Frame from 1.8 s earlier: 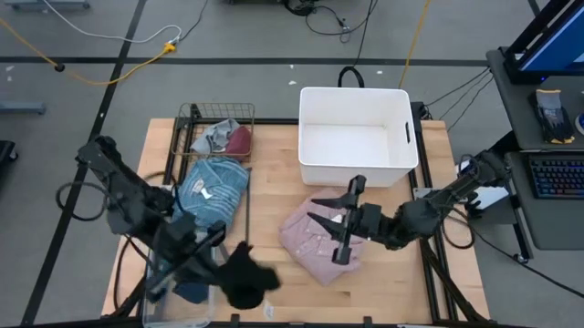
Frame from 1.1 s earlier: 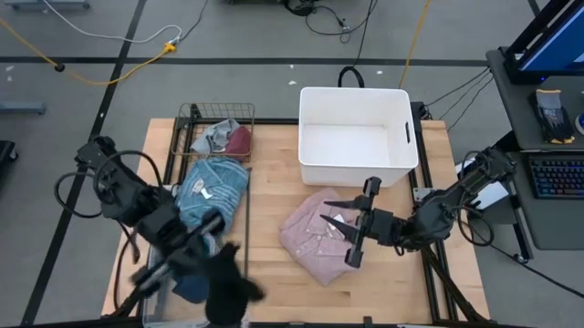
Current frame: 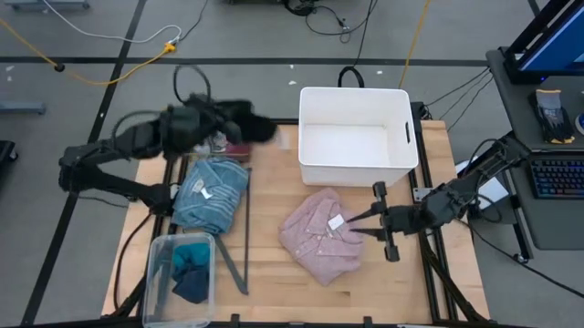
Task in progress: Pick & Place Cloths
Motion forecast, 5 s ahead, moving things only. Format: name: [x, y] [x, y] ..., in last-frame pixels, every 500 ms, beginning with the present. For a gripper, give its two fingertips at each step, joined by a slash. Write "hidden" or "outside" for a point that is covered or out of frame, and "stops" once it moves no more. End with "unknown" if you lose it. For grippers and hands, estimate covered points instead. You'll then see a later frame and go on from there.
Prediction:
black socks: [248, 124] [232, 104] [232, 116] [230, 125] [224, 130] [218, 135] [217, 135] stops
robot's left gripper: [238, 106]/[238, 106] [225, 76]/[225, 76] [232, 82]/[232, 82] [209, 108]/[209, 108] [207, 114]/[208, 114] [195, 123]/[204, 125] [209, 127]/[218, 130] [205, 127]/[209, 128] [203, 146]/[205, 146] [207, 135]/[209, 135] [211, 139]/[213, 139]
robot's right gripper: [349, 229]/[347, 222] [362, 204]/[362, 197] [364, 196]/[364, 190] stops

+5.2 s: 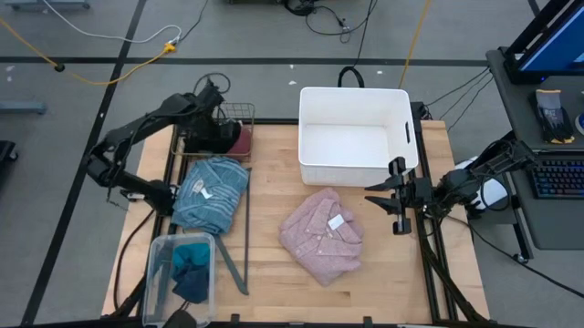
robot's left gripper: [212, 137]/[214, 137] [229, 153]/[231, 153] [240, 188]/[240, 189] [249, 201]/[250, 202] [245, 192]/[256, 200] [230, 190]/[247, 203] [221, 189]/[237, 201] [215, 187]/[229, 200] [220, 194]/[227, 202] [222, 192]/[223, 194] [209, 178]/[210, 179]

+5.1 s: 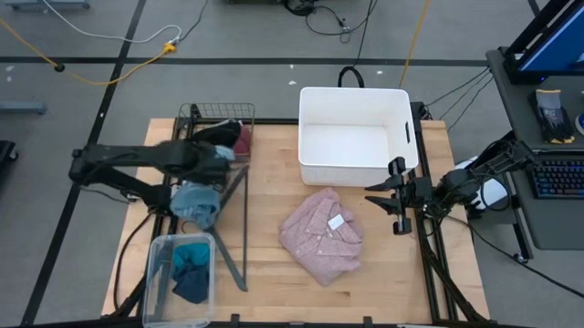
blue striped shirt: [202, 185] [221, 146] [262, 111] [297, 96] [317, 97] [337, 99] [349, 105] [349, 120] [349, 135] [347, 140] [347, 150]
robot's left gripper: [205, 172]/[206, 173] [215, 136]/[216, 136] [242, 103]/[243, 105] [285, 90]/[286, 92] [318, 79]/[319, 81] [337, 90]/[338, 92] [341, 105]/[342, 107] [347, 117]/[347, 119] [347, 130]/[347, 132] [347, 126]/[347, 133] [348, 119]/[349, 137]
robot's right gripper: [365, 195]/[365, 189] [365, 195]/[365, 189] [365, 195]/[365, 189] [365, 195]/[365, 189] [365, 195]/[365, 189] [370, 162]/[373, 156] [374, 155]/[377, 150] stops

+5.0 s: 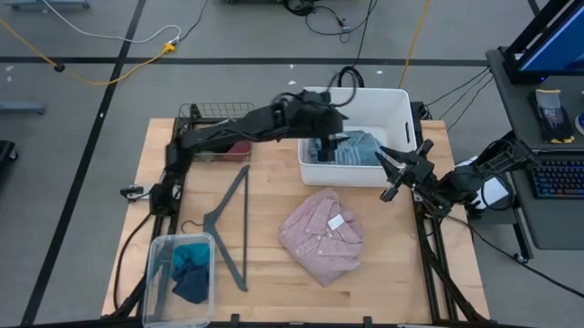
pink shirt: [321, 236] [321, 236] [321, 236] [321, 236] [321, 236] [321, 236] [321, 236] [321, 237] [320, 238] [319, 239] [304, 247]
robot's left gripper: [348, 119]/[349, 137] [315, 164]/[315, 179] [311, 192]/[311, 200] [304, 209]/[304, 214] [275, 213]/[275, 217] [247, 203]/[247, 206] [231, 201]/[231, 205] [229, 202]/[229, 205] stops
robot's right gripper: [376, 152]/[380, 147] [368, 170]/[370, 164] [353, 228]/[352, 221] [342, 247]/[341, 240] [321, 259]/[321, 246] [299, 262]/[301, 242] [295, 274]/[298, 256] [296, 264]/[303, 250] [296, 264]/[304, 251] [308, 262]/[314, 255] [315, 266]/[316, 265]

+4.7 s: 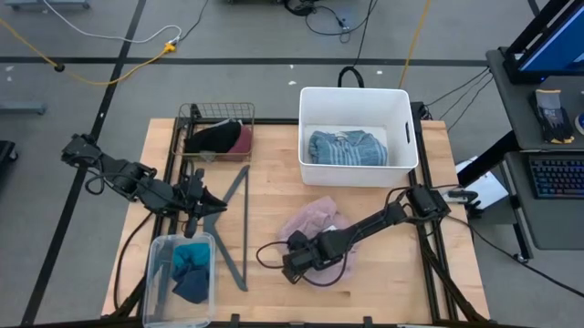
pink shirt: [318, 240] [294, 252] [269, 264] [291, 222] [326, 166] [360, 110] [368, 105] [370, 114] [372, 123] [359, 137] [347, 146]
robot's left gripper: [228, 206]/[227, 209] [228, 206]/[228, 209] [228, 205]/[228, 209] [229, 205]/[228, 209] [229, 205]/[229, 208] [235, 191]/[235, 194] [237, 179]/[237, 182] stops
robot's right gripper: [311, 264]/[316, 259] [305, 274]/[306, 274] [275, 269]/[275, 268] [251, 241]/[251, 240] [281, 172]/[281, 172] [359, 105]/[360, 104] [391, 99]/[392, 98] [367, 119]/[368, 119] [379, 110]/[380, 110] [364, 119]/[364, 119] [337, 142]/[337, 141]

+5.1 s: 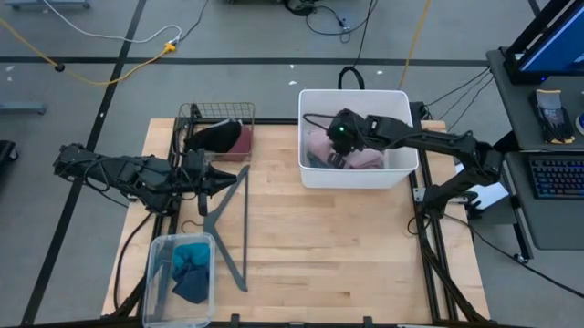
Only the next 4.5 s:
robot's left gripper: [237, 177]/[237, 179] [237, 177]/[237, 179] [237, 177]/[237, 179] [237, 178]/[237, 181] [245, 184]/[245, 187] [233, 189]/[233, 192] stops
robot's right gripper: [333, 144]/[334, 143] [328, 147]/[332, 141] [340, 139]/[345, 129] [351, 157]/[351, 156] [358, 170]/[358, 170] [376, 173]/[376, 173] [368, 184]/[368, 184] [369, 202]/[369, 202] [375, 204]/[375, 204] [369, 202]/[369, 202]

